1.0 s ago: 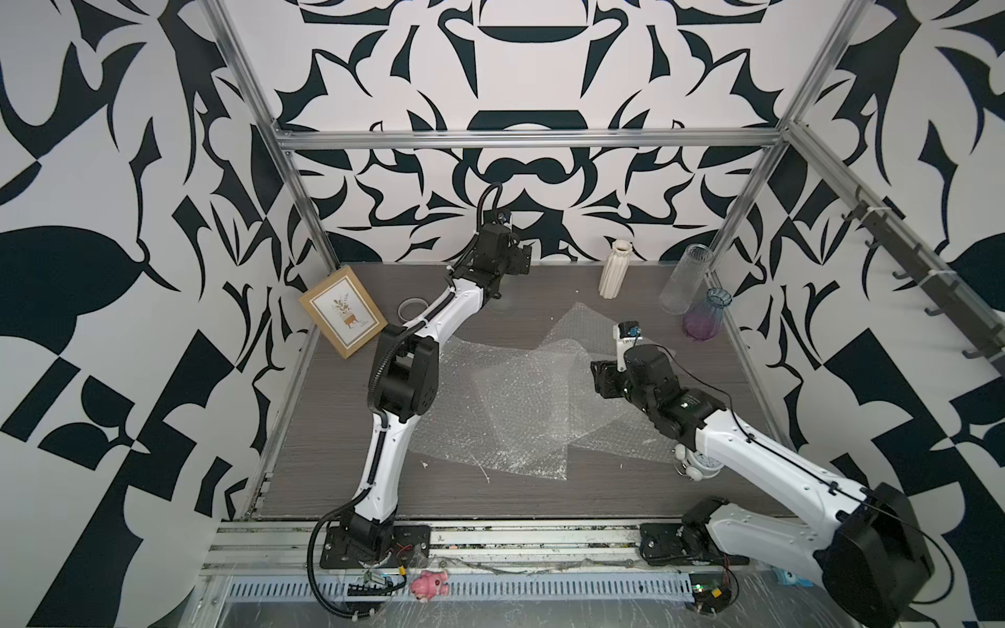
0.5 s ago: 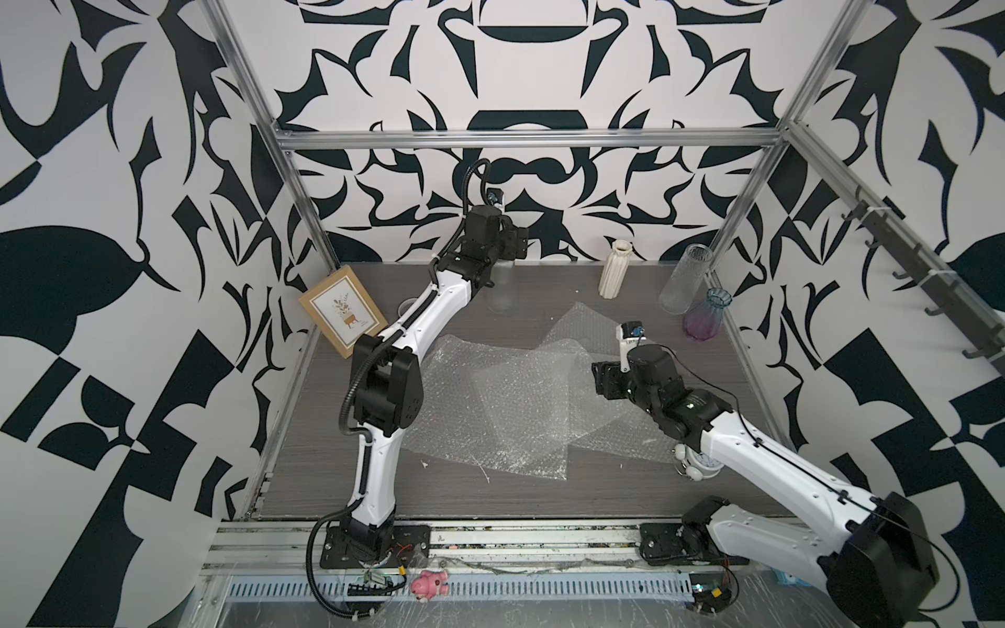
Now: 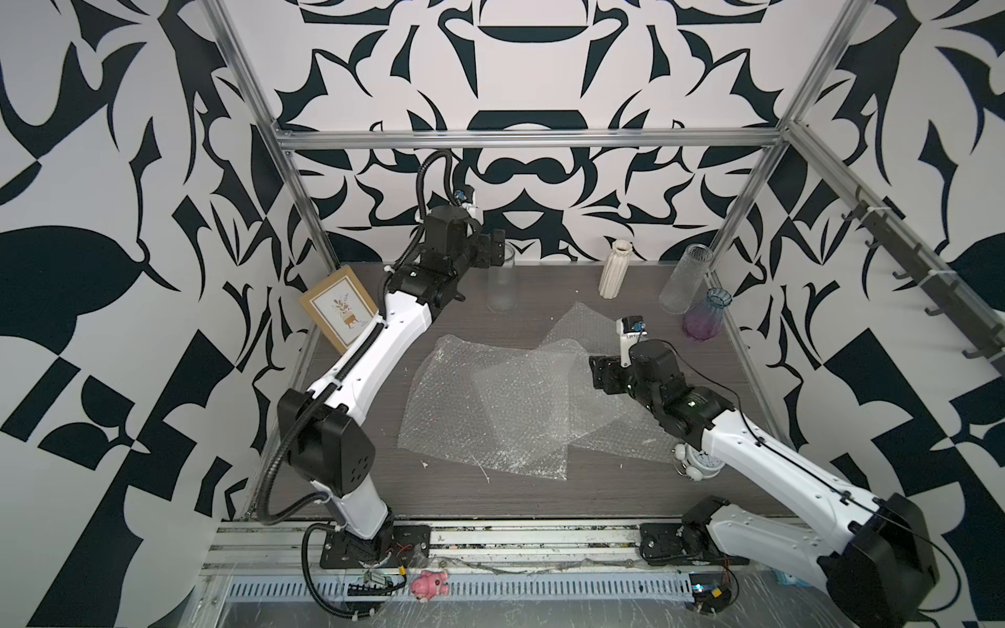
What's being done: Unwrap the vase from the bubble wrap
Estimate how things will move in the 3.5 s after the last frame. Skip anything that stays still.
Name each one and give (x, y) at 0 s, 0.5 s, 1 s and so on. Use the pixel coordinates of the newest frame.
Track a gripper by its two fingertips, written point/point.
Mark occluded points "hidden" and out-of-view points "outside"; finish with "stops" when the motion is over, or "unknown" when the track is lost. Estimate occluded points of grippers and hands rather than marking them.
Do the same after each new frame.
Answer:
left gripper: (501, 264)/(501, 234) (462, 335)/(462, 299) (439, 386)/(439, 350) (425, 395)/(422, 363) (419, 383)/(414, 356) stops
right gripper: (595, 386)/(590, 360) (603, 386)/(599, 354) (616, 401)/(615, 367) (628, 406)/(629, 374) (632, 399)/(635, 370) (630, 393)/(634, 366) stops

